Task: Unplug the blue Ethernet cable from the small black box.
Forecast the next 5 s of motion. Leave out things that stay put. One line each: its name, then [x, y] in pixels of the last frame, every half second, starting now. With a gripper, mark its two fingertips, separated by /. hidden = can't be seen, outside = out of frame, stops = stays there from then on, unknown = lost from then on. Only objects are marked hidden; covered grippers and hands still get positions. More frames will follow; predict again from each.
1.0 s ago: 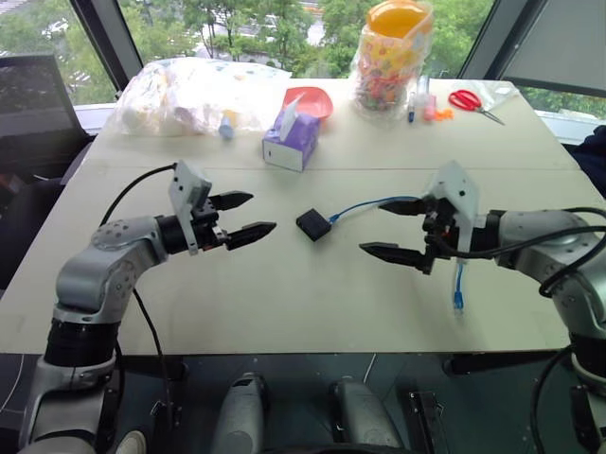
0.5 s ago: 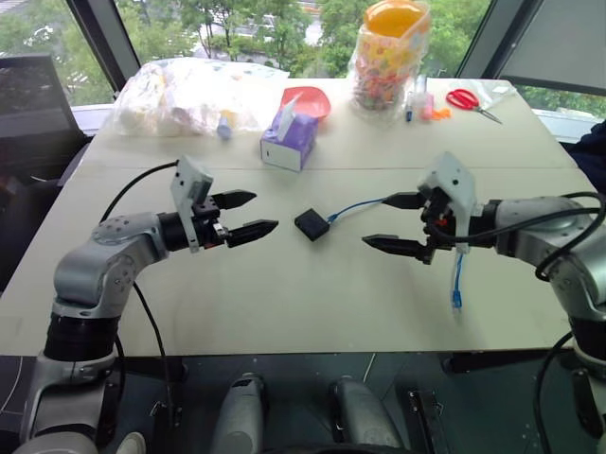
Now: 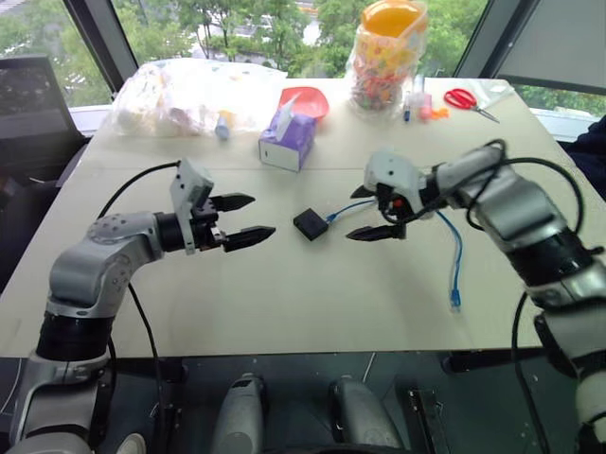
small black box: [312, 224] [312, 224] [304, 215] [302, 176] [311, 173] [296, 182] [281, 191] [266, 201] stops
blue Ethernet cable: [428, 216] [428, 216] [426, 214] [414, 208] [419, 210] [411, 214] [402, 219] [394, 225] stops
left gripper: [256, 199]/[276, 229] [250, 205]/[273, 237] [244, 204]/[270, 234] [249, 184]/[276, 208] [285, 166]/[306, 191] [299, 168]/[317, 195] [289, 181]/[300, 202] [278, 193]/[283, 209] stops
right gripper: [349, 197]/[345, 236] [330, 209]/[333, 235] [317, 211]/[320, 219] [317, 176]/[317, 181] [329, 172]/[328, 180] [317, 183]/[315, 189] [322, 190]/[316, 215] [328, 197]/[317, 241] [306, 197]/[300, 221] [294, 211]/[290, 225] [295, 205]/[286, 222]

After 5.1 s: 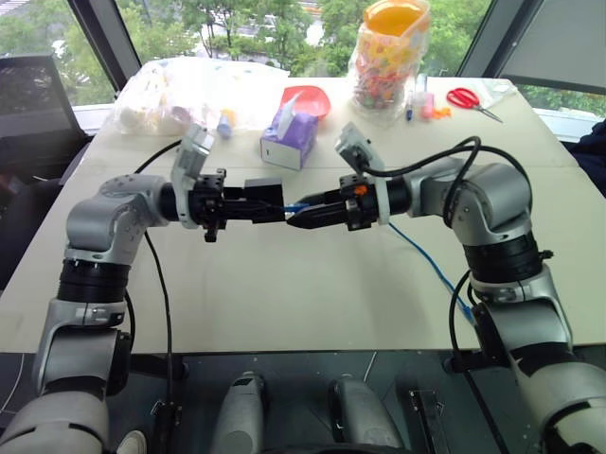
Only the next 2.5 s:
small black box: [264, 201] [266, 203] [262, 207] [262, 213] [282, 211] [306, 206]
blue Ethernet cable: [394, 229] [394, 229] [394, 232] [412, 224] [428, 217] [434, 216]
left gripper: [279, 193]/[284, 211] [281, 196]/[286, 214] [277, 199]/[282, 217] [276, 207]/[280, 223] [292, 206]/[297, 220] [310, 202]/[317, 214]
right gripper: [296, 202]/[286, 221] [291, 206]/[287, 220] [288, 212]/[287, 220] [312, 197]/[310, 203] [337, 186]/[337, 192] [385, 187]/[354, 201]

